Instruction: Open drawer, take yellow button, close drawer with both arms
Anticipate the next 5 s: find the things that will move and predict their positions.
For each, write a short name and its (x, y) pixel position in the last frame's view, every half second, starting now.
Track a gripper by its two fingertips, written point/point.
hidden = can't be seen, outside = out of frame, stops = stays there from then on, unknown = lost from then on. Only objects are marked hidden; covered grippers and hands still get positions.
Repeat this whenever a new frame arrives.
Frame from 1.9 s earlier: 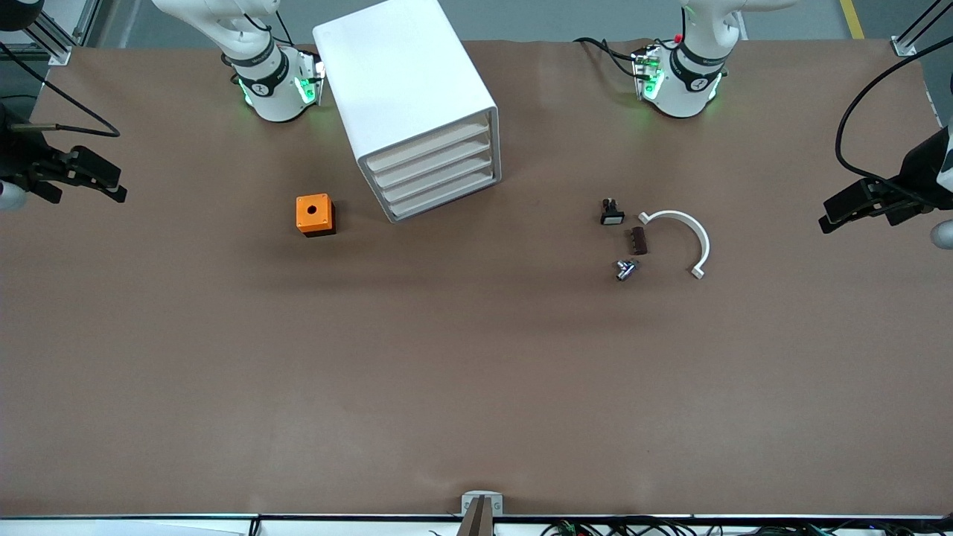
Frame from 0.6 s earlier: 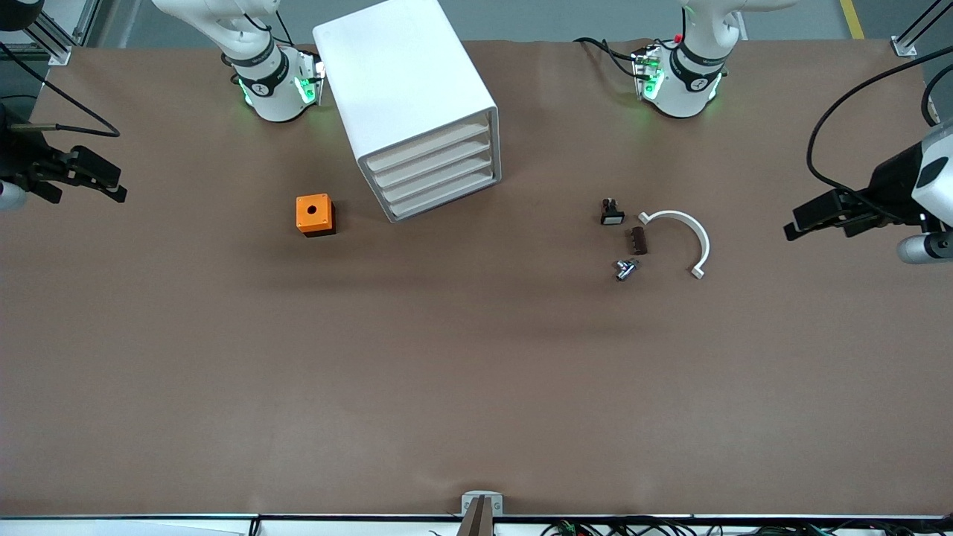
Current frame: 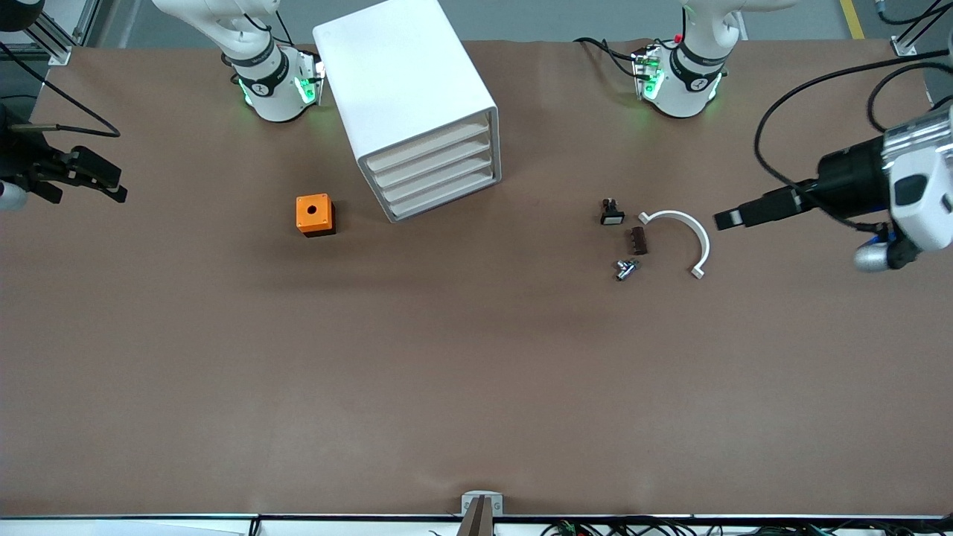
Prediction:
robot's left gripper: (716, 223)/(747, 210) (624, 244)/(649, 212) (562, 271)/(582, 226) (504, 284)/(519, 234) (478, 268)/(490, 219) (484, 223)/(491, 181) (485, 197)/(486, 166) (476, 181)/(476, 161) (465, 159)/(463, 141) (466, 130)/(463, 115) (465, 118)/(464, 113)
robot's right gripper: (63, 198)/(123, 197) (63, 198)/(123, 197) (62, 198)/(122, 197) (78, 214)/(135, 214) (103, 244)/(156, 244) (160, 231)/(209, 245) (232, 215)/(270, 243) (297, 204)/(333, 235) (314, 203)/(349, 236) stops

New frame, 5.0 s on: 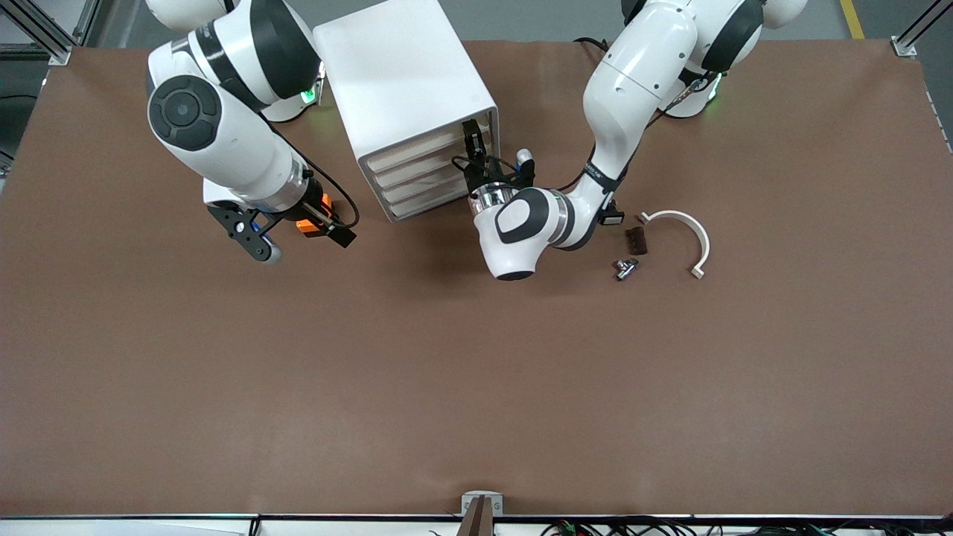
white cabinet drawer: (407, 95) (407, 96) (421, 125) (436, 155) (450, 183) stops
yellow button with black body: hidden hidden hidden hidden (471, 186) (471, 192) (465, 195) (385, 242) (304, 289) (232, 331) (195, 352)
robot's left gripper: (465, 117)/(464, 113) (466, 118)/(466, 116) (481, 147)/(481, 145) (501, 179)/(501, 176) (515, 198)/(515, 196) (520, 209)/(521, 196) (506, 229)/(522, 195) (531, 268)/(553, 227) (537, 283)/(562, 242) (536, 308)/(565, 273) (515, 314)/(552, 286)
robot's right gripper: (313, 204)/(348, 236) (312, 204)/(347, 237) (320, 201)/(355, 233) (391, 193)/(423, 225) (442, 157)/(474, 187) (462, 162)/(491, 191) (478, 180)/(491, 192) (461, 192)/(473, 202) (313, 265)/(328, 273) (237, 316)/(252, 320) (190, 342)/(205, 343)

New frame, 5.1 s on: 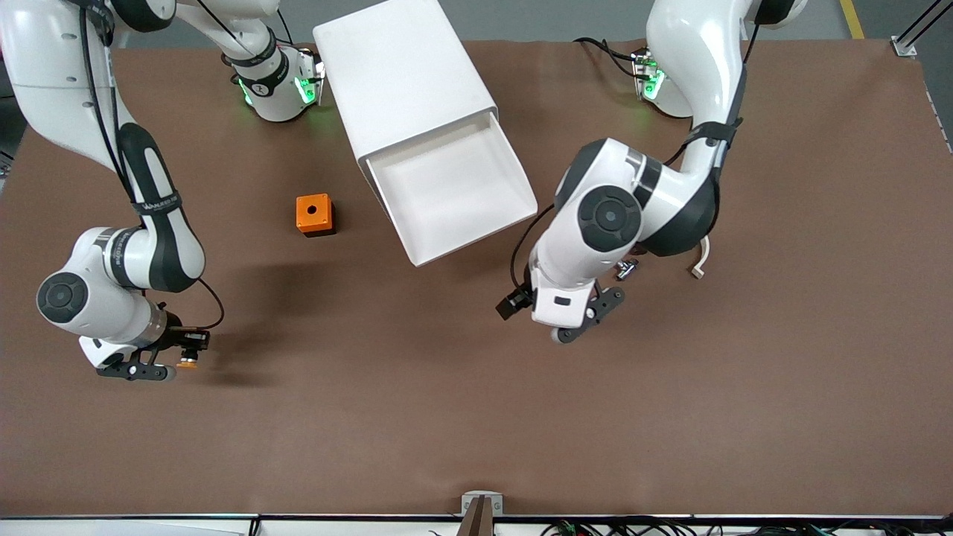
white cabinet drawer: (450, 188) (450, 188) (445, 181) (436, 165) (427, 145) (416, 119) (407, 97) stops
yellow button with black body: (189, 356) (213, 362) (219, 361) stops
robot's left gripper: (508, 308)/(545, 281) (475, 282)/(515, 260) (444, 251)/(484, 234) (437, 242)/(478, 226) (423, 219)/(462, 202) (410, 190)/(448, 173) (404, 176)/(442, 160) (399, 171)/(437, 154) (400, 172)/(437, 154) (410, 201)/(446, 178) (502, 241)/(544, 215)
robot's right gripper: (188, 344)/(203, 345) (210, 351)/(224, 352) (207, 352)/(234, 354) (178, 332)/(221, 334) (123, 274)/(174, 276) (97, 242)/(151, 245) (74, 244)/(131, 247) (82, 222)/(138, 225) (55, 199)/(115, 201) (62, 196)/(120, 198) (72, 185)/(128, 186)

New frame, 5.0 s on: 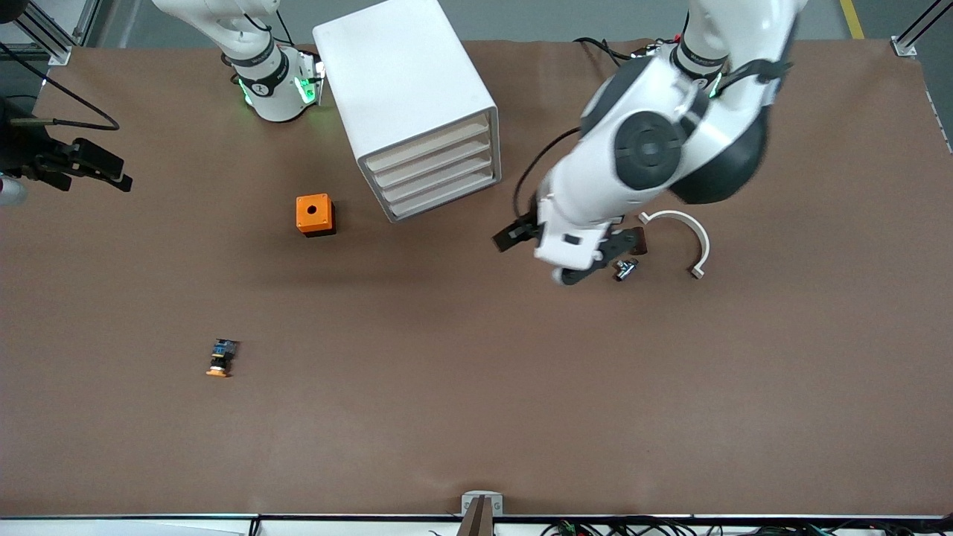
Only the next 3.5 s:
robot's left gripper: (506, 240)/(549, 215) (680, 222)/(731, 210) (778, 199)/(832, 195) (799, 190)/(853, 188) (834, 209)/(897, 206) stops

